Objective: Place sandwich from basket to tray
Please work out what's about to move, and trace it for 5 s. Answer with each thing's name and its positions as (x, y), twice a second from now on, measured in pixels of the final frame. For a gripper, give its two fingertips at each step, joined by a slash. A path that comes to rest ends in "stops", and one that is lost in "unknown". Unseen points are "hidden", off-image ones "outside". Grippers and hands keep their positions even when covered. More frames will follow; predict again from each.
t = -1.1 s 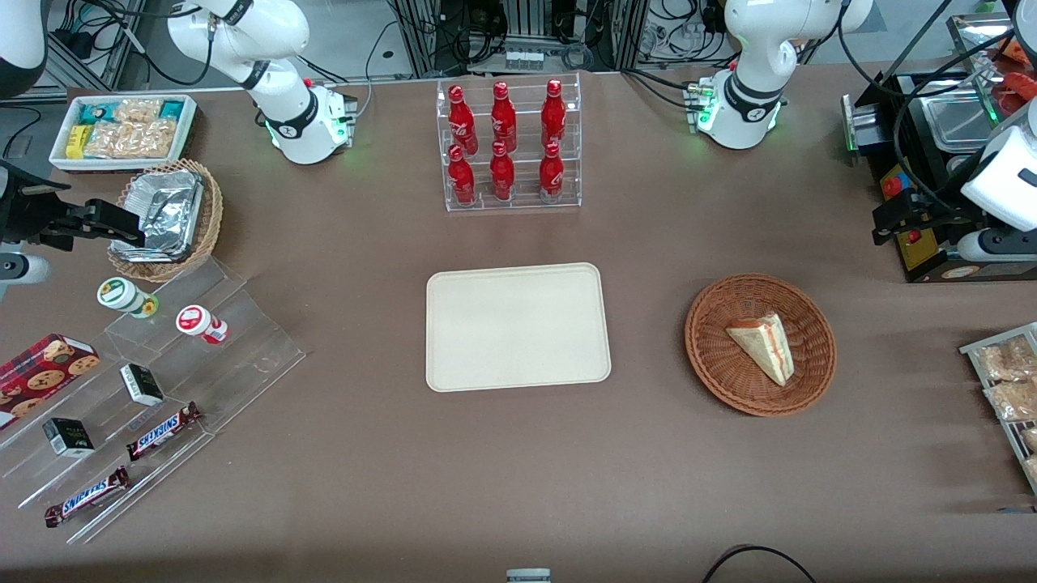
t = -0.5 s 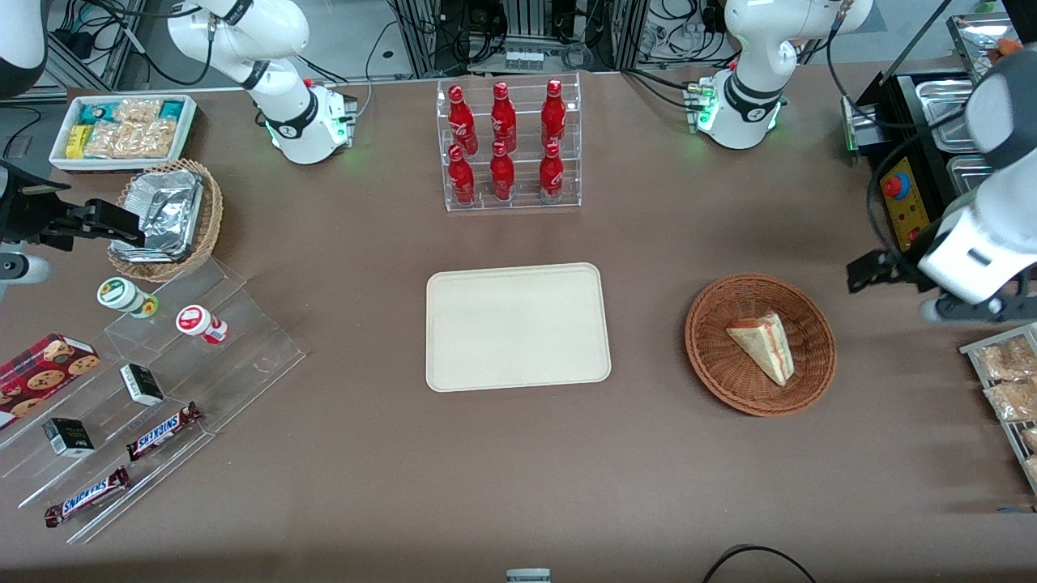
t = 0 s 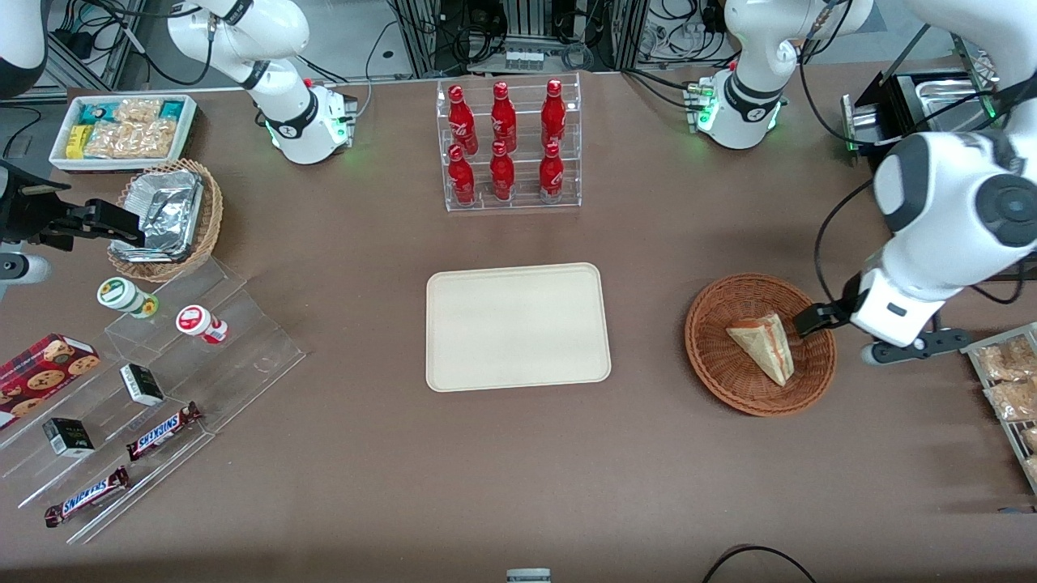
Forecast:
triangular sandwich: (765, 345) (765, 345) (765, 345) (764, 346) (759, 347) (726, 344) (638, 342) (559, 332) (526, 340) (523, 335) (528, 330)
gripper: (801, 333)/(852, 323) (770, 339)/(813, 322) (758, 339)/(796, 320) (750, 344)/(783, 327) (760, 339)/(771, 333) (730, 326)/(738, 324) (628, 316)/(636, 314) (545, 305)/(553, 302) (519, 316)/(527, 315) stops

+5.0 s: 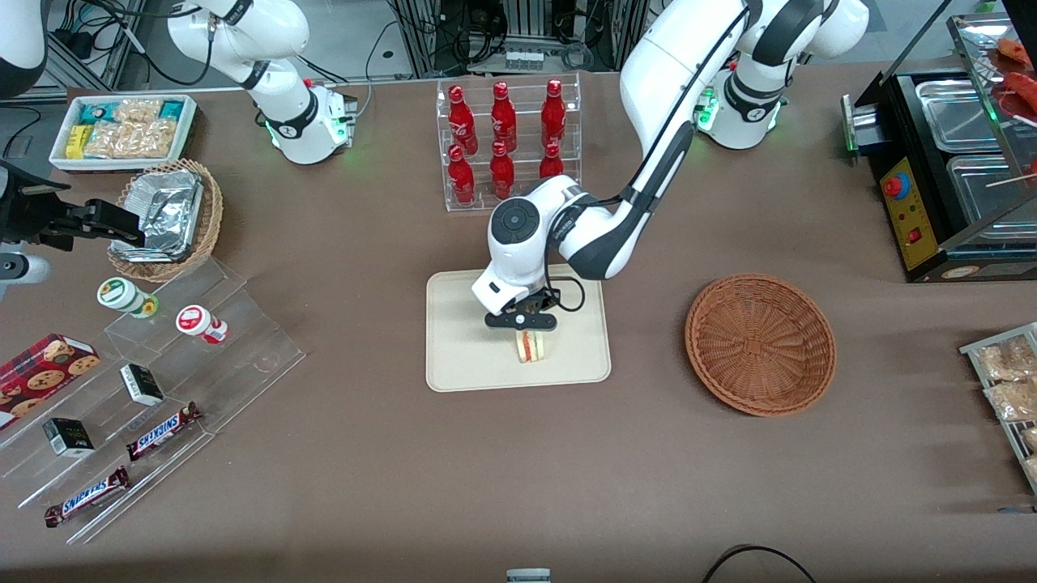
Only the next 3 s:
gripper: (524, 313)/(531, 313) (512, 311)/(535, 312) (540, 320)/(590, 315) (647, 325)/(704, 322) (779, 314)/(840, 314) (855, 274)/(921, 275) (876, 247)/(946, 247)

